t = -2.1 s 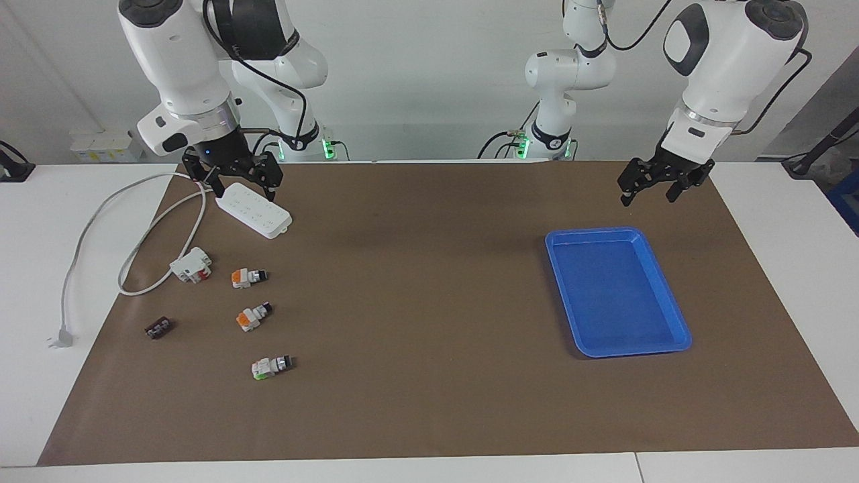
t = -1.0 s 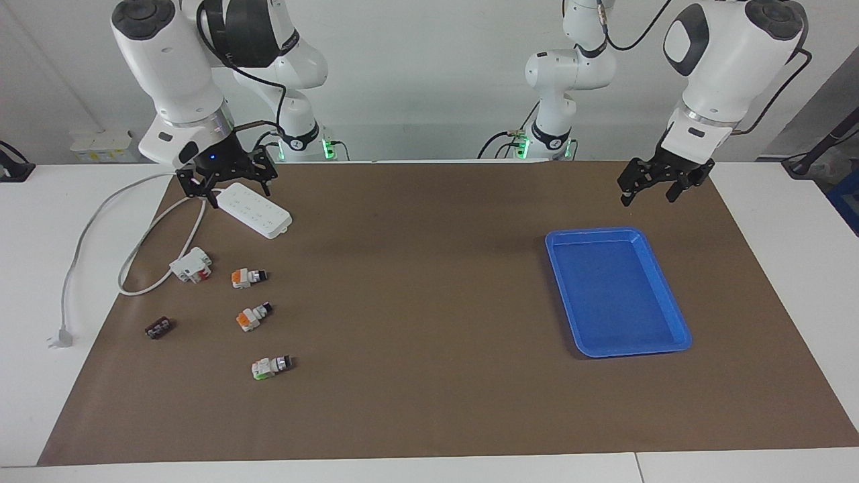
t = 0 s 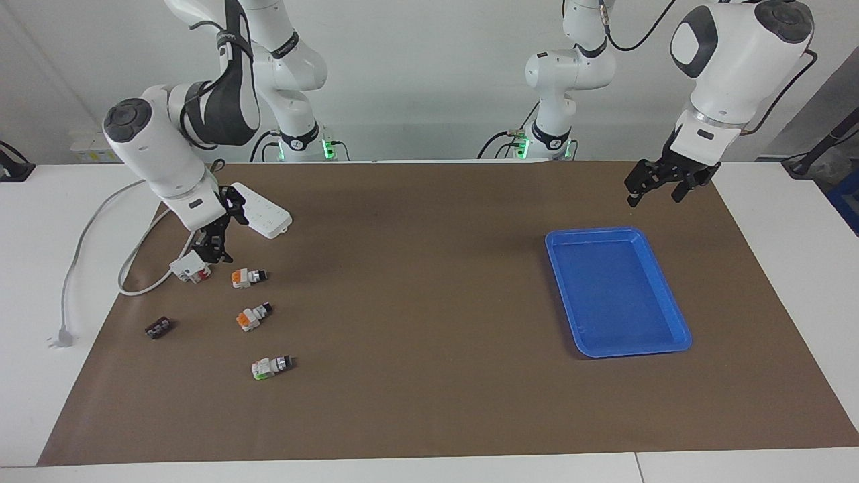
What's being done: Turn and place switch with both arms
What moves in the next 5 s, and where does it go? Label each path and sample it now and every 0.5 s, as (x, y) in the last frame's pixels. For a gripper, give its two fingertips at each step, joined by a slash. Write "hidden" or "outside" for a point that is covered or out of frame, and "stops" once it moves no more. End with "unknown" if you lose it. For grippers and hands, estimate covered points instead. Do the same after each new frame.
white and orange rotary switch: (248, 278) (248, 278) (248, 278) (248, 278) (249, 277) (250, 275) (264, 274) (307, 262) (365, 242) (411, 223) (439, 216)
robot's left gripper: (634, 203)/(675, 198) (636, 204)/(677, 199) (639, 204)/(679, 199) (640, 206)/(680, 200) (639, 207)/(680, 201) (623, 206)/(658, 203) (591, 205)/(619, 206) (562, 206)/(589, 209) (531, 208)/(557, 213) (493, 199)/(508, 204) (461, 197)/(469, 199)
robot's right gripper: (229, 260)/(244, 226) (235, 278)/(240, 245) (236, 286)/(237, 256) (242, 291)/(241, 264) (243, 290)/(242, 267) (245, 286)/(245, 273) (258, 287)/(257, 274) (297, 279)/(297, 265) (361, 257)/(360, 243) (411, 236)/(410, 222) (440, 230)/(440, 217)

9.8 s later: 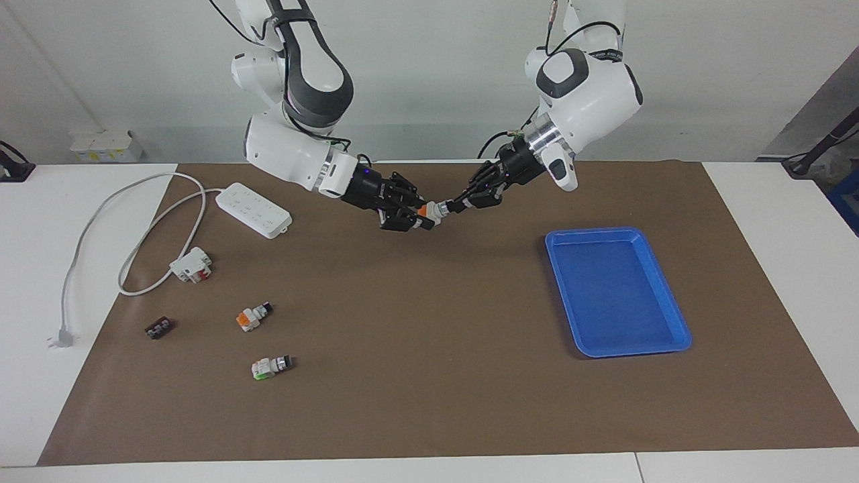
white and orange rotary switch: (435, 211) (434, 213) (434, 215) (434, 216) (439, 220) (454, 232) (470, 241) (498, 241) (545, 241) (584, 241) (608, 241)
robot's left gripper: (455, 209)/(455, 207) (454, 212)/(453, 208) (455, 212)/(453, 208) (455, 213)/(453, 209) (456, 213)/(453, 209) (478, 227)/(475, 223) (488, 233)/(486, 229) (507, 233)/(506, 229) (555, 233)/(557, 231) (592, 235)/(596, 234) (618, 235)/(622, 235)
robot's right gripper: (433, 226)/(434, 212) (431, 228)/(432, 215) (432, 229)/(433, 216) (432, 230)/(433, 216) (432, 230)/(434, 216) (428, 234)/(430, 204) (415, 239)/(417, 209) (365, 244)/(370, 216) (325, 238)/(344, 207) (300, 233)/(335, 205) (269, 232)/(319, 212)

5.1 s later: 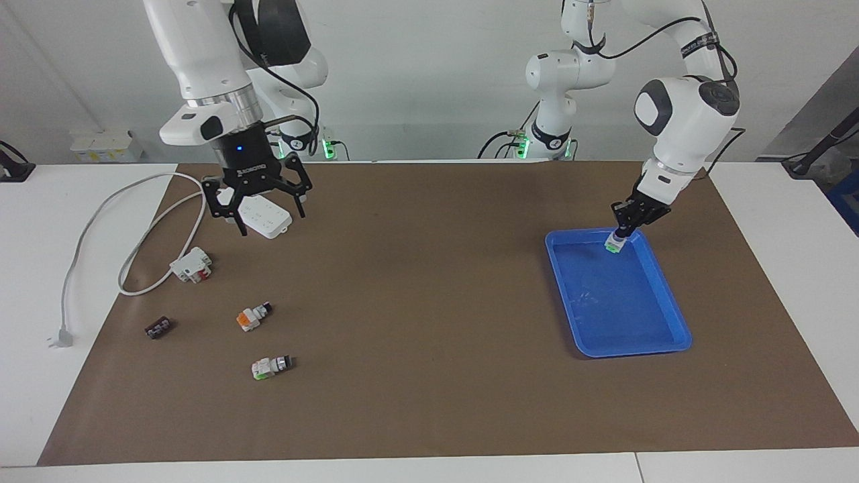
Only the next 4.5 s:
white and orange rotary switch: (615, 241) (628, 262) stops
robot's left gripper: (622, 235)/(627, 234) (630, 223)/(653, 221) (647, 190)/(674, 189) (639, 185)/(684, 184) (640, 191)/(686, 189) (637, 198)/(682, 196) stops
robot's right gripper: (248, 233)/(301, 217) (209, 214)/(261, 211) (215, 185)/(263, 190) (206, 181)/(253, 186) stops

